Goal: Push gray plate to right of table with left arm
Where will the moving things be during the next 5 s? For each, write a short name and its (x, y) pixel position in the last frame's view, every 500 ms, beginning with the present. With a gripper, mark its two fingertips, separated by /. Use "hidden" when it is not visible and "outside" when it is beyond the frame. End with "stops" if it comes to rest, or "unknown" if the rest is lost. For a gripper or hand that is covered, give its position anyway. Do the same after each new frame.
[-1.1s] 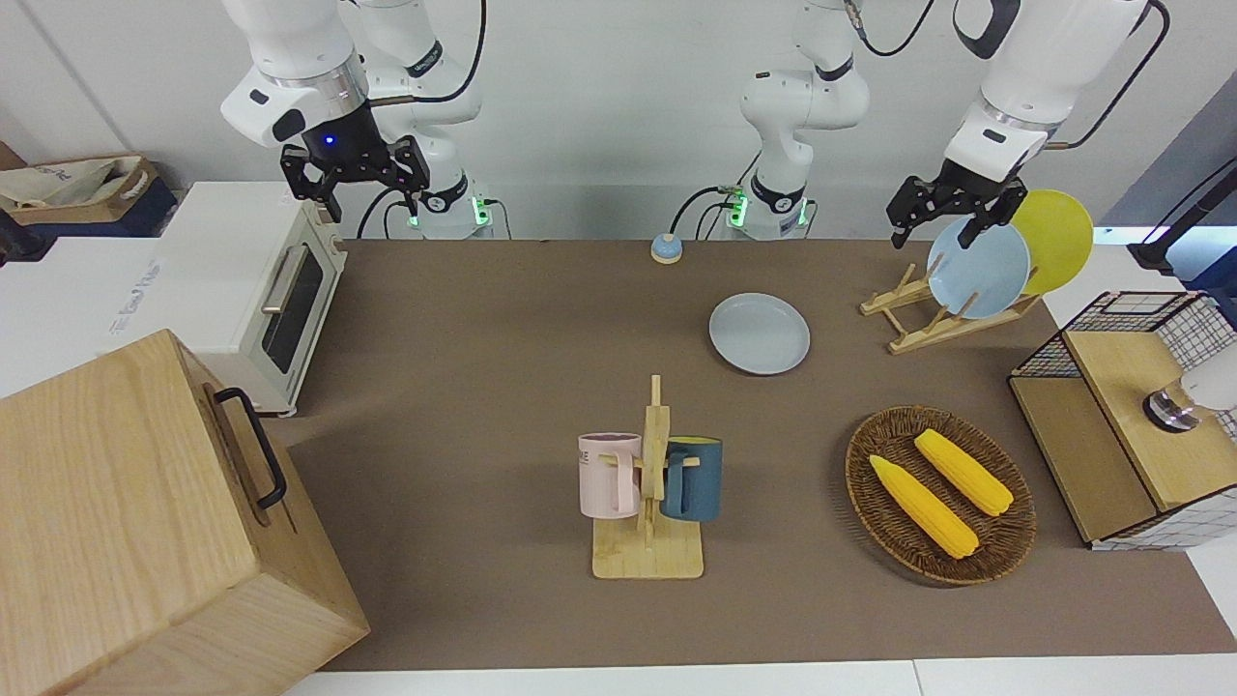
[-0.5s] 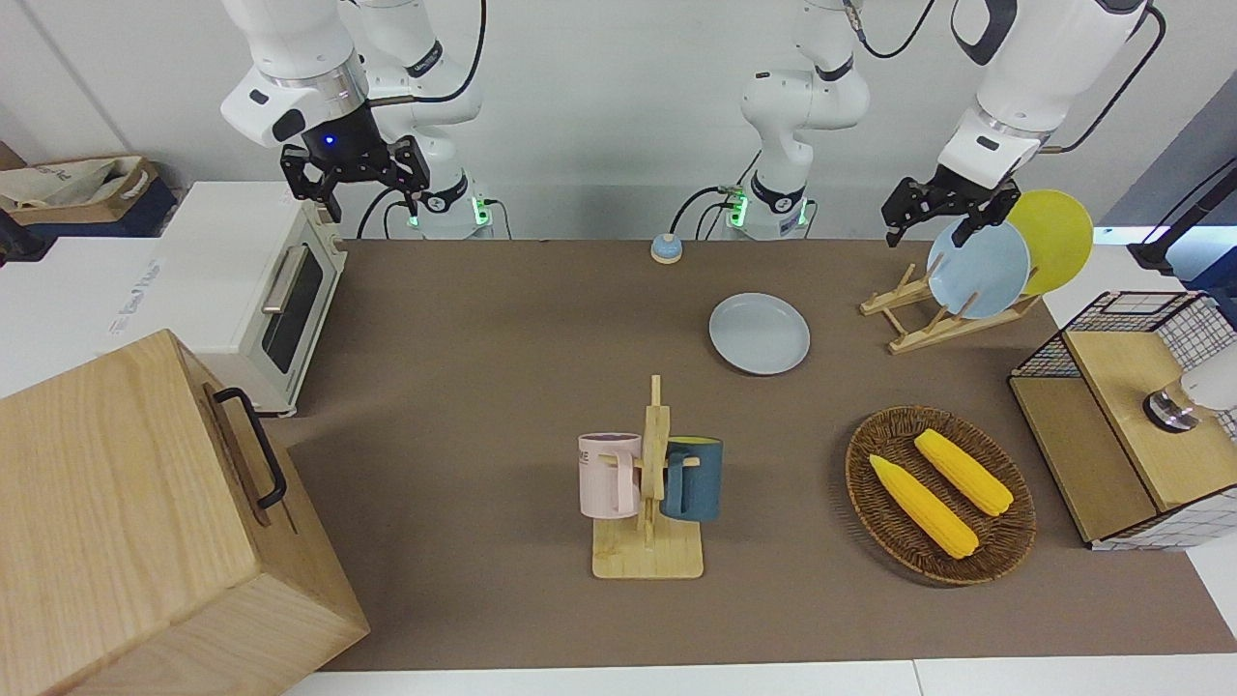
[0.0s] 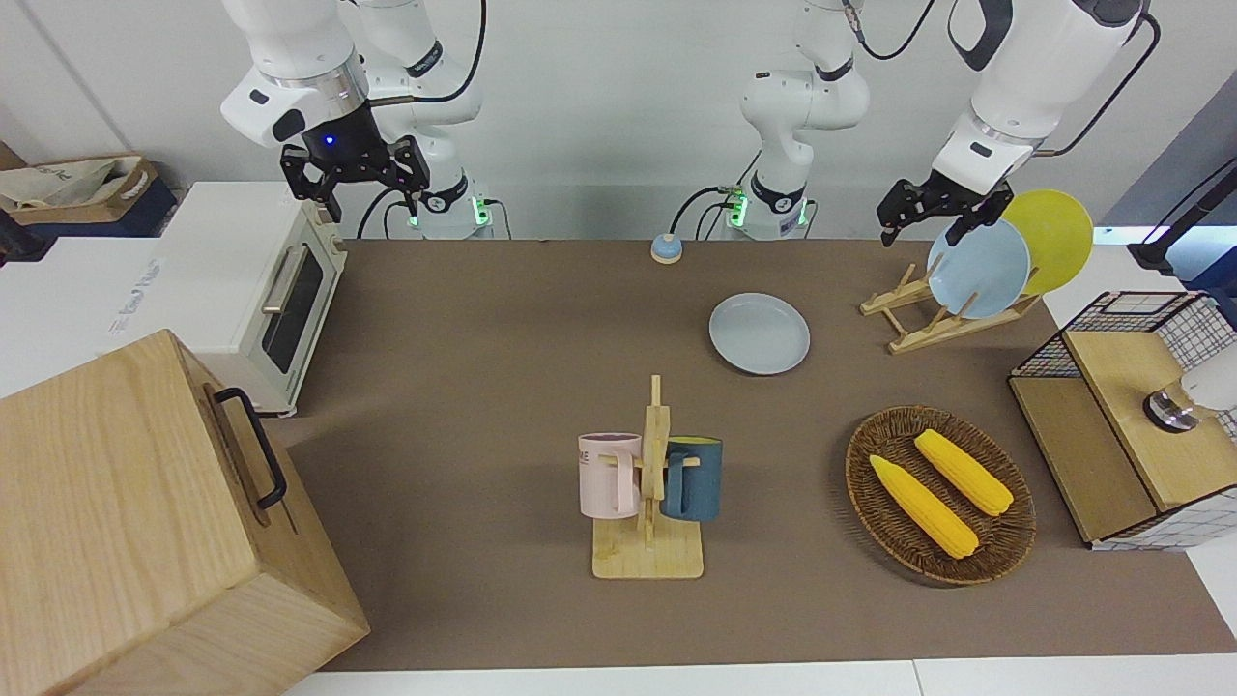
gray plate: (760, 333) (760, 333) (760, 333) (760, 333) (760, 333) (760, 333) (760, 333) (761, 333) (748, 332) (715, 332) (674, 336)
robot's left gripper: (887, 242)/(947, 241) (870, 265)/(926, 264) (846, 288)/(898, 287) (810, 300)/(857, 300) (794, 307)/(839, 307) (784, 322)/(827, 322) (788, 329)/(817, 329) (800, 330)/(804, 330) (795, 330)/(798, 330) (755, 331)/(757, 331) (716, 334)/(718, 334)

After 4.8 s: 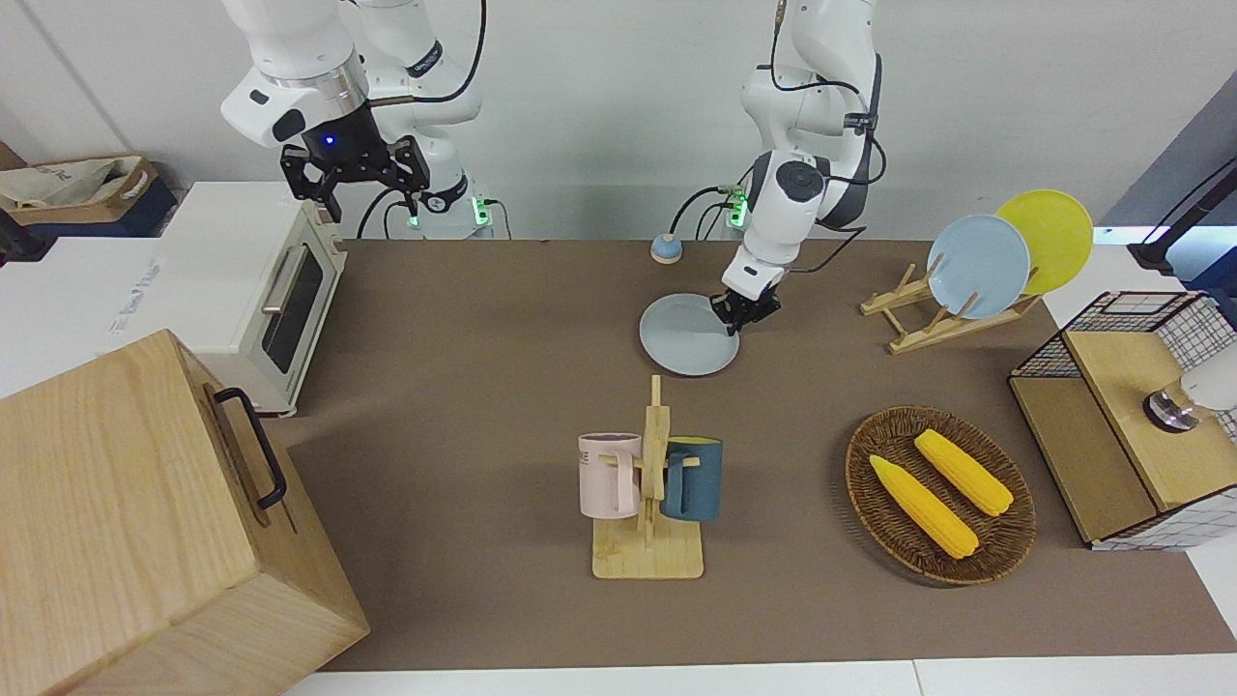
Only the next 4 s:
gray plate: (690, 334) (650, 338) (604, 339) (558, 340) (530, 342) stops
robot's left gripper: (731, 332)/(733, 332) (691, 337)/(694, 336) (644, 337)/(646, 336) (600, 336)/(602, 336) (572, 339)/(574, 339) (559, 342)/(589, 340) (589, 339)/(637, 335) (719, 299)/(771, 299) (844, 268)/(901, 270)

